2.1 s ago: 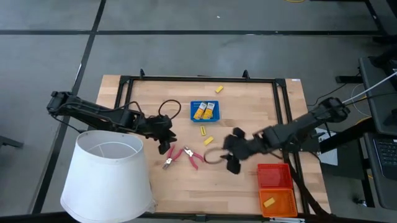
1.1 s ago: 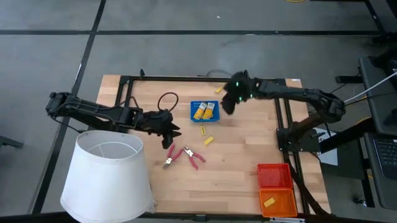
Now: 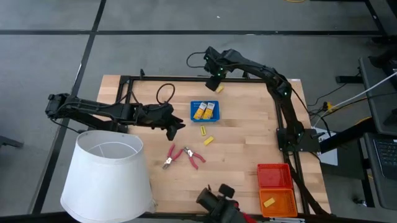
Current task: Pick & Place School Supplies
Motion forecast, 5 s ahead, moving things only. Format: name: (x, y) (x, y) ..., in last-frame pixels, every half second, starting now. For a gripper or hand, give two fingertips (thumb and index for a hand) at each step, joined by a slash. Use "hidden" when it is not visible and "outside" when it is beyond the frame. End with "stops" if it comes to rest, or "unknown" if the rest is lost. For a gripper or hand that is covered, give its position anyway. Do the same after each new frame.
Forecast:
red-gloved hand: (236, 208)/(246, 214) (230, 197)/(239, 194) (225, 194)/(234, 185) (226, 191)/(236, 184) (226, 188)/(237, 182) (226, 188)/(237, 182) (227, 188)/(237, 183) (229, 189)/(239, 185) (232, 193)/(245, 188) outside outside
robot's left gripper: (183, 121)/(185, 125) (184, 122)/(186, 126) (187, 122)/(189, 126) (187, 126)/(188, 130) (187, 126)/(188, 131) (187, 126)/(188, 131) (187, 127)/(188, 131) (187, 128)/(188, 132) (187, 131)/(188, 135) (185, 127)/(187, 131) (183, 113)/(184, 117)
robot's right gripper: (214, 83)/(217, 79) (222, 88)/(220, 84) (221, 88)/(218, 84) (219, 89)/(216, 85) (221, 91)/(217, 85) (224, 95)/(220, 89) (221, 92)/(217, 86) (220, 90)/(218, 87) (221, 88)/(221, 87) (218, 86)/(218, 85) (235, 128)/(235, 127)

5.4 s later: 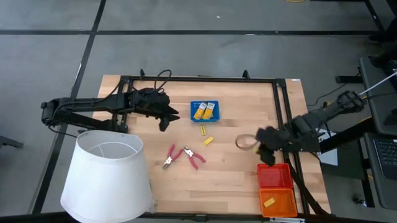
yellow eraser: (257, 148) (263, 172) (269, 197) (271, 208) stops
robot's left gripper: (178, 113)/(180, 118) (177, 110)/(179, 114) (177, 110)/(179, 114) (177, 109)/(179, 113) (177, 100)/(180, 104) (174, 104)/(176, 109) (174, 106)/(176, 110) stops
robot's right gripper: (258, 154)/(258, 153) (268, 188)/(268, 187) (278, 204)/(278, 202) (268, 202)/(270, 194) (222, 152)/(224, 146) (214, 152)/(213, 146) (210, 149)/(209, 142) (209, 146)/(209, 139) stops

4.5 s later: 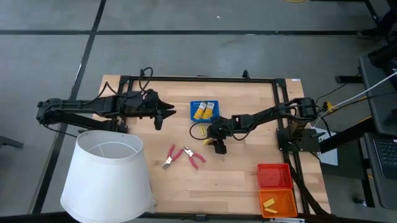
yellow eraser: (208, 141) (209, 140) (209, 146) (230, 174) (269, 199) (279, 203) (283, 205) stops
robot's left gripper: (174, 107)/(176, 111) (174, 108)/(176, 112) (174, 110)/(176, 114) (174, 111)/(176, 115) (175, 112)/(176, 116) (175, 111)/(177, 116) (175, 107)/(177, 111) (172, 109)/(175, 113) (173, 113)/(175, 117) (170, 114)/(173, 118) (162, 105)/(165, 109)
robot's right gripper: (209, 145)/(208, 138) (209, 143)/(209, 137) (209, 149)/(209, 147) (232, 179)/(232, 177) (276, 201)/(276, 200) (279, 206)/(281, 198) (237, 169)/(239, 164) (205, 135)/(209, 134) (195, 132)/(202, 130) stops

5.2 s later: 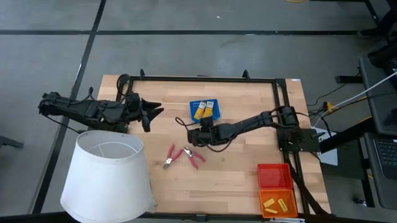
robot's left gripper: (161, 104)/(164, 108) (162, 105)/(164, 109) (162, 104)/(164, 108) (162, 104)/(164, 108) (162, 105)/(164, 109) (163, 106)/(165, 111) (162, 105)/(164, 109) (164, 106)/(166, 110) (166, 109)/(168, 113) (175, 122)/(176, 127) (176, 115)/(177, 119)
robot's right gripper: (196, 130)/(202, 129) (198, 130)/(204, 129) (204, 130)/(210, 128) (207, 131)/(208, 131) (236, 173)/(237, 173) (274, 203)/(275, 202) (284, 208)/(285, 207) (281, 209)/(284, 205) (272, 209)/(275, 204) (232, 170)/(235, 167) (203, 150)/(205, 146)

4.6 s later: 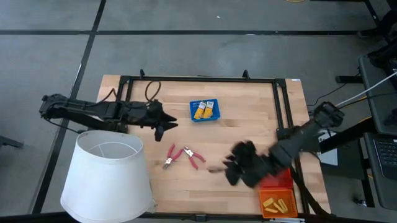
pink-handled pliers: (194, 157) (194, 157) (194, 157) (211, 152) (235, 153) (273, 175) stops
robot's left gripper: (177, 120)/(178, 125) (175, 115)/(176, 119) (174, 114)/(175, 118) (174, 115)/(175, 120) (174, 115)/(175, 119) (174, 114)/(175, 118) (173, 111)/(175, 116) (164, 127)/(165, 132) (168, 140)/(168, 147) (172, 154)/(172, 160) (175, 153)/(175, 159)
robot's right gripper: (223, 162)/(226, 158) (202, 151)/(203, 147) (201, 160)/(202, 157) (204, 157)/(205, 156) (241, 153)/(242, 153) (289, 180)/(290, 179) (285, 177)/(288, 175) (277, 174)/(282, 169) (269, 172)/(274, 168) stops

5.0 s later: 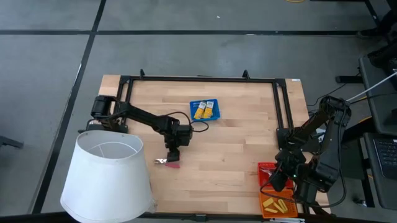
pink-handled pliers: (168, 162) (192, 156) (218, 144) (234, 138) (240, 139) (240, 139) (240, 126) (240, 129) (262, 158) (269, 172) (267, 175)
robot's left gripper: (175, 153)/(175, 159) (187, 155)/(187, 155) (230, 129)/(230, 129) (242, 131)/(242, 132) (247, 129)/(246, 129) (247, 129)/(246, 130) (246, 110)/(246, 114) (215, 113)/(216, 120) (191, 122)/(192, 129) (179, 120)/(180, 127) (178, 124)/(180, 132)
robot's right gripper: (270, 170)/(275, 165) (264, 166)/(268, 161) (260, 147)/(262, 142) (248, 141)/(251, 136) (241, 139)/(244, 134) (234, 137)/(236, 134) (236, 131)/(237, 130) (236, 132)/(237, 131) (258, 154)/(259, 153) (279, 178)/(280, 176) (268, 179)/(268, 177)

